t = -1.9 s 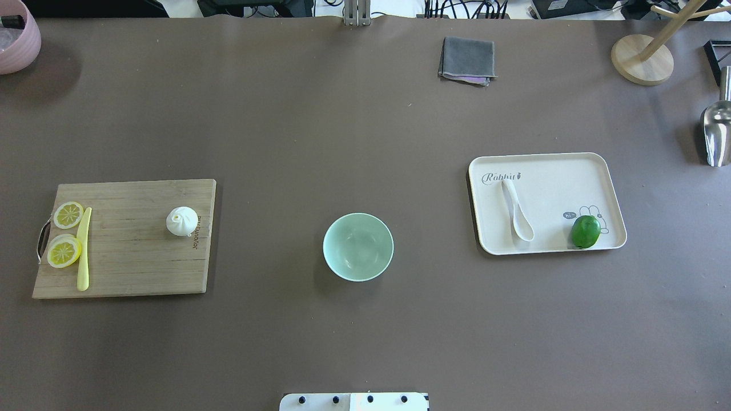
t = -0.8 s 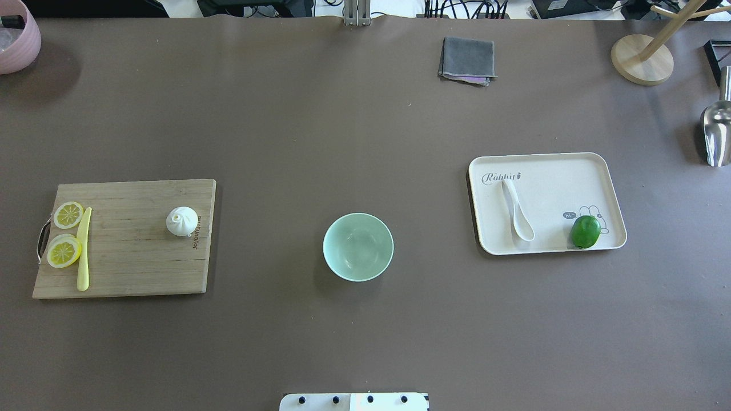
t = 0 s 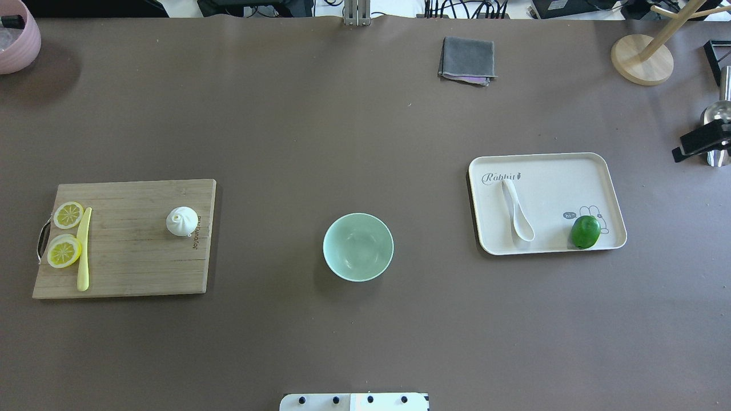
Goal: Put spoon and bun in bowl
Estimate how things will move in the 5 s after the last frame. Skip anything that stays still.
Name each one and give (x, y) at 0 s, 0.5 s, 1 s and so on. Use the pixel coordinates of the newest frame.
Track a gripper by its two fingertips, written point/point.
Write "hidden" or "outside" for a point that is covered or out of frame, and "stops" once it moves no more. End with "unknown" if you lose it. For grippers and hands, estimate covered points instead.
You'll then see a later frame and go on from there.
white ceramic spoon: (519, 213) (519, 213) (519, 213) (519, 213) (519, 213) (516, 212) (488, 203) (423, 195) (375, 221) hidden hidden
robot's right gripper: (670, 158)/(719, 153) (567, 187)/(611, 183) (510, 211)/(550, 205) (502, 210)/(530, 206) (504, 204)/(523, 201) (505, 198)/(513, 197) (486, 188)/(494, 188) (423, 178)/(430, 182) (383, 209)/(389, 215) (372, 221)/(387, 233) (374, 194)/(415, 218)

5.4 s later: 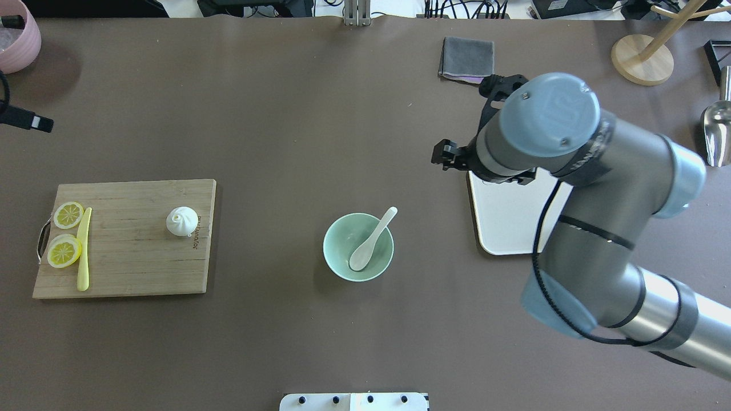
white steamed bun: (182, 221) (182, 221) (182, 221) (182, 221) (184, 221) (208, 211) (284, 214) (354, 248) (347, 242) stops
robot's left gripper: (16, 115)/(52, 127) (89, 157)/(128, 169) (134, 185)/(173, 198) (161, 201)/(199, 215) (173, 210)/(202, 222) (209, 207)/(217, 210) (289, 201)/(294, 203) (354, 241)/(364, 244) (346, 240)/(384, 250) (292, 193)/(332, 206) (139, 117)/(173, 137)
robot's right gripper: (448, 164)/(496, 176) (578, 154)/(626, 150) (675, 167)/(722, 155) (689, 170)/outside (690, 171)/outside (690, 170)/outside (690, 171)/outside (690, 171)/outside (690, 173)/outside outside outside

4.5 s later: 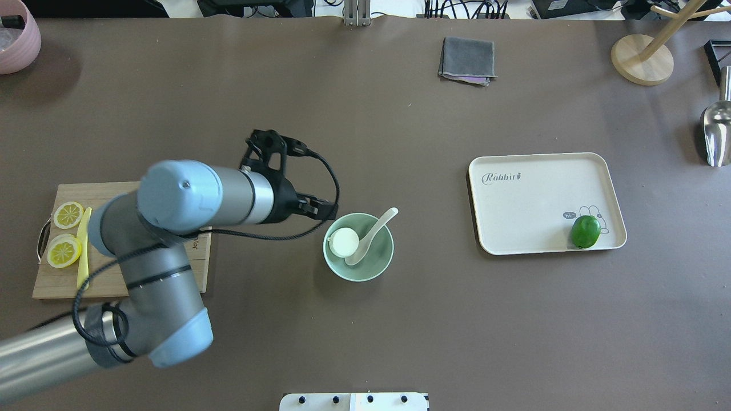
robot's left gripper: (298, 197)/(337, 209) (149, 121)/(183, 140) outside outside outside stops

